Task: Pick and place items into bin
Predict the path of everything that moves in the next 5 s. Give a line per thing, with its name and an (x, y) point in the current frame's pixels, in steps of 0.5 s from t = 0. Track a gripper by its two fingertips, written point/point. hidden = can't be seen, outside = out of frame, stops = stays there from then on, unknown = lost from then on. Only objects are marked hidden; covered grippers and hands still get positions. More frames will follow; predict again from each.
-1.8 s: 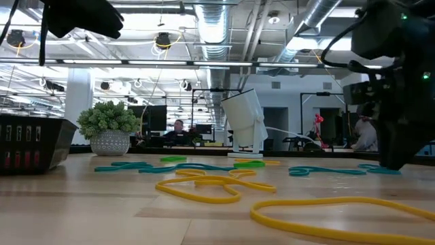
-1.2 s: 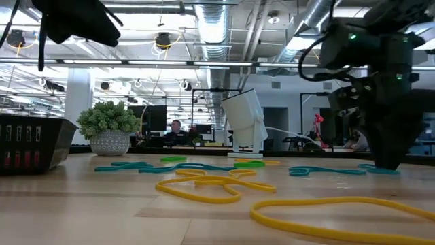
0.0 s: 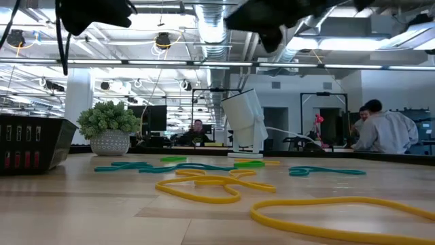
teal rubber band: (226, 37) (149, 57) (120, 41) (80, 48) (35, 88) (26, 132) (22, 158) stops
teal rubber band: (124, 166) (124, 166) (124, 166) (124, 166) (124, 166) (124, 166) (124, 166) (124, 166) (124, 166) (124, 166) (126, 156)
robot's left gripper: (132, 23)/(132, 15) (139, 28)/(139, 18) outside outside outside outside outside (144, 57)/(151, 46) (143, 123)/(150, 120) (136, 155)/(142, 156) (123, 179)/(126, 181)
robot's right gripper: (223, 26)/(223, 26) (133, 50)/(133, 50) outside (86, 10)/(86, 10) (28, 71)/(28, 71) (27, 73)/(36, 78) (131, 14)/(133, 25) outside outside outside outside

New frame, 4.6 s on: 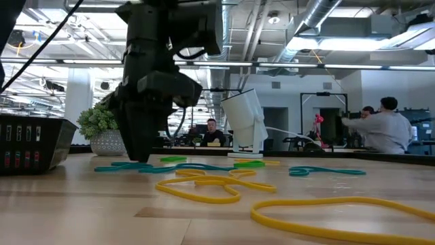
teal rubber band: (124, 166) (126, 153) (108, 105) (60, 75) (17, 146) (17, 157) stops
robot's left gripper: (133, 160)/(140, 162) (122, 180)/(124, 182) (123, 60)/(123, 60) (32, 20)/(32, 20) (9, 118)/(9, 118) (33, 120)/(30, 121) (80, 41)/(74, 35) outside (217, 91)/(217, 88) (203, 169)/(202, 170) (202, 170)/(202, 170)
robot's right gripper: outside outside outside/(332, 2) (328, 3)/(326, 9) (324, 13)/(322, 18) (324, 13)/(322, 19) (339, 36)/(335, 39) (360, 11)/(356, 19) (363, 73)/(357, 82) (360, 80)/(355, 89) (360, 80)/(355, 89)

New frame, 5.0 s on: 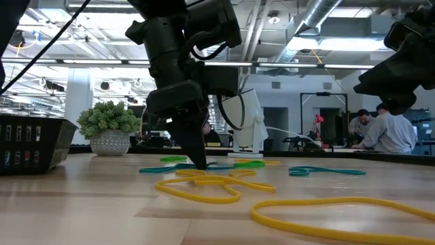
teal rubber band: (187, 167) (127, 139) (67, 111) (19, 95) (19, 130) (19, 152) (19, 153) stops
teal rubber band: (325, 171) (325, 171) (325, 171) (325, 171) (325, 171) (325, 171) (324, 170) (324, 170) (291, 148) (236, 110) (182, 82)
robot's left gripper: (202, 170)/(202, 170) (154, 94)/(154, 94) (91, 27)/(91, 27) (22, 100)/(22, 100) outside (5, 130)/outside (38, 111)/(31, 110) (68, 90)/(62, 88) (141, 54)/(142, 50) (183, 49)/(185, 44) (182, 83)/(184, 81)
robot's right gripper: (360, 80)/(355, 89) (355, 81)/(352, 89) (354, 82)/(351, 90) (350, 84)/(347, 91) (347, 102)/(345, 107) (351, 102)/(347, 109) (314, 145)/(313, 144) (308, 174)/(308, 172) (273, 135)/(273, 135) (191, 87)/(191, 87) (178, 63)/(178, 63)

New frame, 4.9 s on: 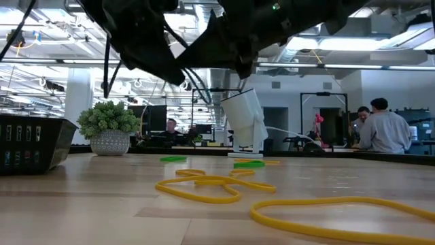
teal rubber band: (192, 80) (140, 88) (87, 95) (52, 104) (29, 134) (24, 153) stops
teal rubber band: hidden hidden hidden hidden hidden hidden hidden hidden hidden (310, 109) (170, 48)
robot's left gripper: (182, 82)/(184, 80) (179, 85)/(179, 85) (103, 90)/(103, 90) (24, 89)/(24, 89) (23, 123)/(22, 124) (4, 123)/outside (88, 56)/(86, 53) (107, 54)/(107, 52) (110, 53)/(111, 51) (147, 29)/(149, 25) (159, 29)/(163, 25)
robot's right gripper: (177, 62)/(177, 62) (182, 73)/(183, 74) (220, 89)/(221, 92) (257, 100)/(254, 102) (255, 99)/(253, 102) (282, 110)/(278, 111) outside outside outside (238, 49)/(238, 49) (180, 27)/(180, 27)

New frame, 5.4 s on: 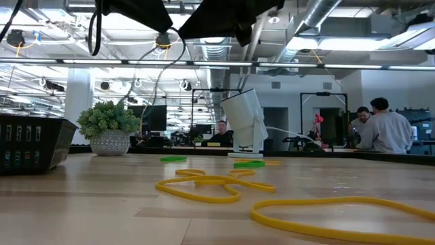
teal rubber band: (151, 78) (163, 63) (163, 68) (126, 82) (64, 71) (16, 70) (19, 101) hidden hidden hidden hidden
robot's left gripper: (166, 30)/(170, 27) (172, 41)/(176, 38) (173, 43)/(173, 43) (124, 63)/(124, 63) (4, 48)/(4, 48) (39, 56)/(39, 56) (36, 102)/(35, 102) (33, 110)/(34, 110) (101, 20)/(100, 12) outside (150, 70)/(153, 67)
robot's right gripper: (180, 36)/(180, 36) (174, 29)/(174, 29) (174, 29)/(174, 29) (194, 55)/(197, 60) (246, 78)/(247, 83) (248, 76)/(248, 80) (245, 81)/(245, 85) (238, 95)/(240, 97) (299, 95)/(297, 94) (303, 47)/(304, 47) (274, 129)/(274, 129)

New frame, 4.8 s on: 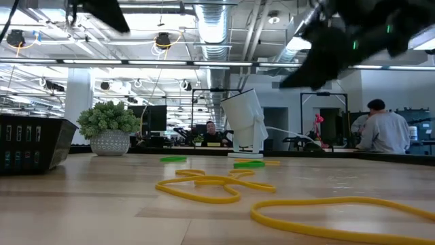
yellow rubber band: (257, 161) (257, 161) (253, 161) (246, 143) (238, 125) (229, 120) (217, 133) (206, 147) (184, 118) (145, 74) (68, 87)
robot's left gripper: (125, 34)/(129, 34) (173, 97)/(177, 93) (172, 134)/(176, 132) (199, 101)/(204, 96) (208, 88)/(212, 82) (209, 87)/(212, 80) (209, 88)/(213, 80) (203, 97)/(206, 94) (198, 105)/(198, 105) (134, 38)/(134, 38) (16, 38)/(16, 38)
robot's right gripper: (279, 84)/(278, 87) (245, 153)/(246, 152) (237, 170)/(238, 169) (218, 104)/(218, 104) (208, 72)/(208, 72) (215, 88)/(215, 88) (210, 79)/(210, 79) (207, 72)/(207, 73) (208, 75)/(209, 79) (250, 123)/(249, 126) (251, 123)/(251, 126)

